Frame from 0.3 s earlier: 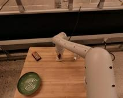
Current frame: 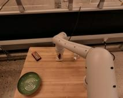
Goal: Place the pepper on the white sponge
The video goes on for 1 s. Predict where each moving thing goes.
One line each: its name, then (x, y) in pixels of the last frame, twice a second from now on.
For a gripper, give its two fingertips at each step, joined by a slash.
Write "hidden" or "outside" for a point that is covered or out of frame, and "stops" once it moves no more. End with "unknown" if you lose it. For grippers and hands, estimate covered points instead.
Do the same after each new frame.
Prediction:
robot's right gripper: (62, 57)/(57, 58) (63, 57)/(56, 58) (65, 56)/(54, 57)

